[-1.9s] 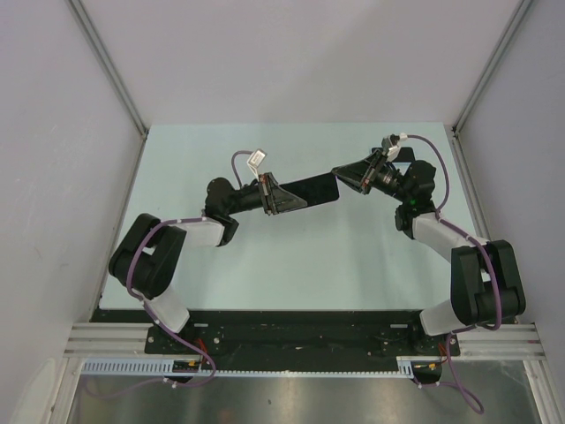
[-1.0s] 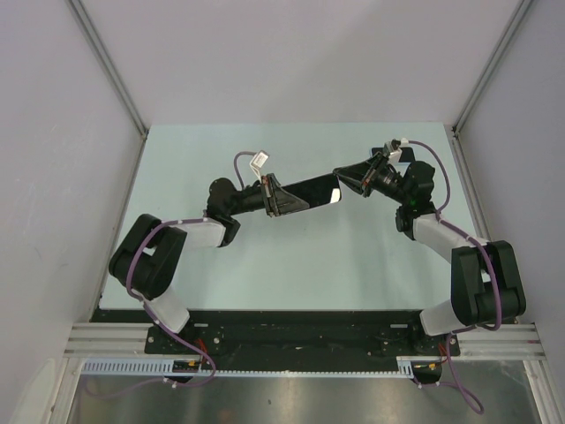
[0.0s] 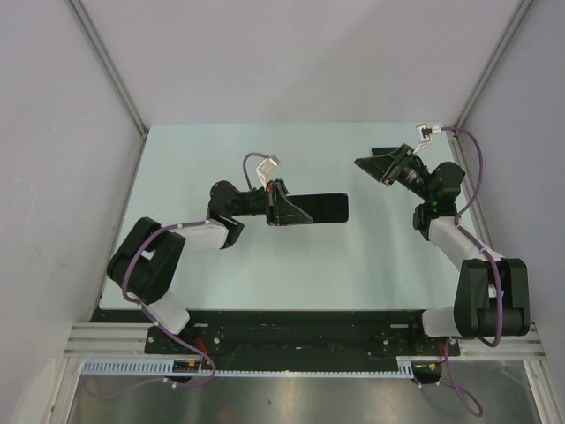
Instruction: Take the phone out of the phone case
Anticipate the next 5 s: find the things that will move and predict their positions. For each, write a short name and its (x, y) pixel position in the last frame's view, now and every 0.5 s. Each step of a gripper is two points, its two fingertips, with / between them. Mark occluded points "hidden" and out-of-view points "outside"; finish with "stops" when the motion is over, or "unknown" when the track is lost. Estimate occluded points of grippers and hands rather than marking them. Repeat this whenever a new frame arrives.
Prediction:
black phone: (315, 208) (314, 206) (310, 200) (305, 192) (301, 187) (299, 186) (302, 191) (310, 205) (310, 205) stops
lavender phone case: (315, 208) (314, 206) (310, 200) (305, 192) (301, 187) (299, 186) (302, 191) (310, 205) (310, 205) stops
robot's left gripper: (313, 217)/(312, 218) (312, 216)/(312, 217) (309, 209)/(309, 210) (302, 199)/(302, 200) (298, 195)/(298, 196) (297, 194)/(297, 195) (303, 202)/(303, 203) (309, 213)/(309, 214) (309, 213)/(309, 214) stops
robot's right gripper: (356, 159)/(359, 159) (351, 195)/(351, 187) (354, 198)/(353, 189) (347, 200)/(345, 193) (350, 172)/(355, 163) (337, 209)/(340, 196) (330, 214)/(330, 204) (332, 220)/(331, 213) (335, 223)/(334, 215) (337, 225)/(336, 219) (339, 225)/(338, 220)

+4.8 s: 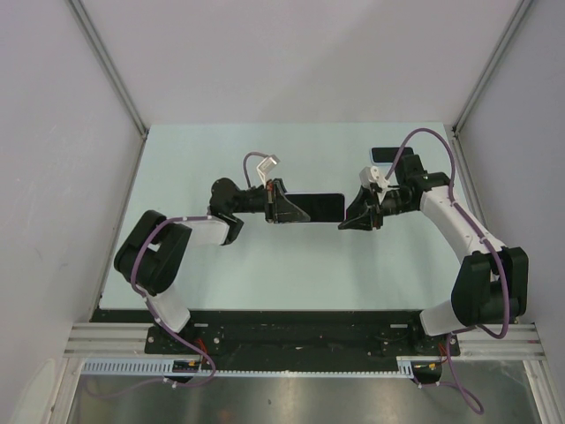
robot's right gripper: (338, 225)/(337, 220) (342, 227)/(341, 222) (344, 228)/(343, 223) (344, 228)/(343, 223) (345, 229)/(343, 218) (347, 227)/(345, 210) (352, 222)/(351, 204) (359, 211)/(358, 198) (351, 192)/(352, 183) (342, 188)/(343, 180) (339, 180)/(340, 175)

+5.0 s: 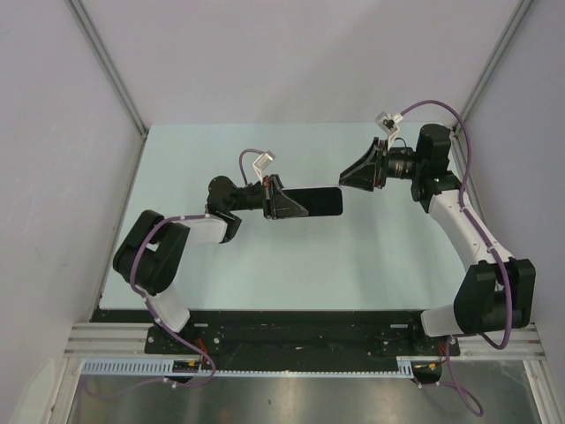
black phone: (310, 202) (310, 202) (308, 201) (307, 200) (308, 204) (307, 211) (304, 203) (302, 197) stops
lavender phone case: (310, 202) (310, 202) (308, 201) (307, 199) (308, 203) (307, 210) (304, 202) (302, 196) stops
robot's right gripper: (339, 181)/(340, 175) (335, 184)/(335, 181) (333, 183)/(333, 182) (333, 179)/(333, 179) (334, 171)/(334, 171) (337, 168)/(337, 168) (340, 191)/(340, 186) (342, 202)/(341, 194) (338, 195)/(337, 188) (336, 192)/(336, 186) (336, 189)/(336, 185)

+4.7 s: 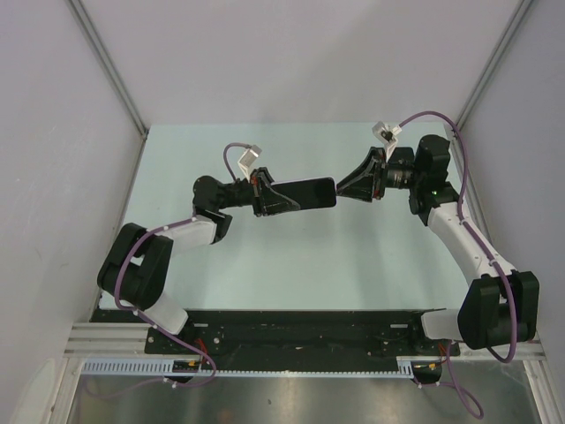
robot's right gripper: (336, 191)/(336, 186) (335, 186)/(336, 181) (330, 183)/(332, 178) (325, 192)/(327, 187) (318, 198)/(319, 193) (318, 195)/(318, 189) (317, 196)/(318, 190) (313, 199)/(313, 194) (309, 202)/(309, 198) (305, 204)/(305, 201) (302, 206)/(302, 205)

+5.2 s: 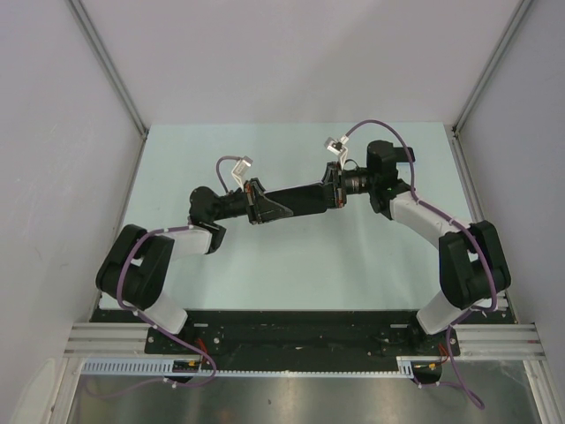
black phone: (296, 201) (295, 202) (295, 202) (301, 193) (310, 185) (307, 190) (295, 207) (290, 217) stops
lavender phone case: (296, 200) (295, 201) (295, 201) (301, 193) (310, 185) (307, 190) (295, 207) (290, 217) stops
robot's left gripper: (294, 210)/(294, 211) (295, 205)/(295, 208) (293, 197)/(294, 207) (292, 193)/(294, 203) (281, 181)/(285, 198) (268, 163)/(276, 191) (264, 167)/(276, 197) (285, 188)/(293, 221) (290, 194)/(298, 226) (295, 203)/(301, 235) (293, 204)/(300, 235)
robot's right gripper: (302, 206)/(302, 205) (300, 209)/(299, 208) (300, 209)/(300, 209) (310, 198)/(310, 197) (317, 192)/(317, 192) (314, 197)/(315, 197) (303, 211)/(304, 211) (294, 225)/(295, 224) stops

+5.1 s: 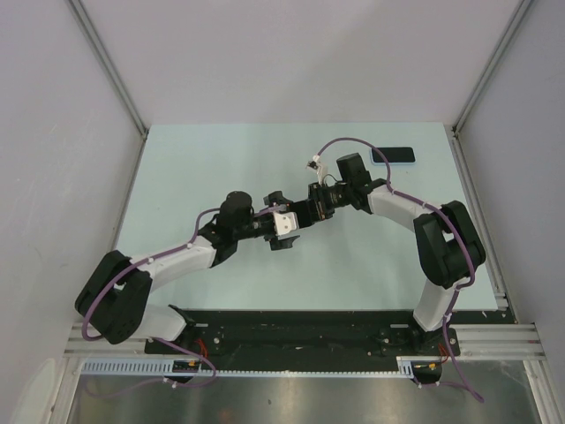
black phone: (292, 216) (292, 216) (292, 216) (293, 216) (292, 215) (291, 213) (290, 211) (285, 205) (280, 201) stops
robot's left gripper: (293, 204)/(300, 235) (294, 203)/(300, 233) (295, 203)/(302, 233) (296, 204)/(302, 229) (296, 204)/(303, 229) (297, 204)/(305, 228) (295, 200)/(303, 223) (290, 193)/(300, 214) (280, 186)/(295, 204) stops
robot's right gripper: (297, 222)/(298, 222) (297, 223)/(297, 222) (296, 223)/(297, 223) (296, 224)/(296, 224) (297, 223)/(298, 223) (299, 222)/(299, 222) (300, 219)/(301, 218) (301, 216)/(302, 216) (302, 212)/(303, 212) (302, 213)/(303, 212) (306, 210)/(307, 210)

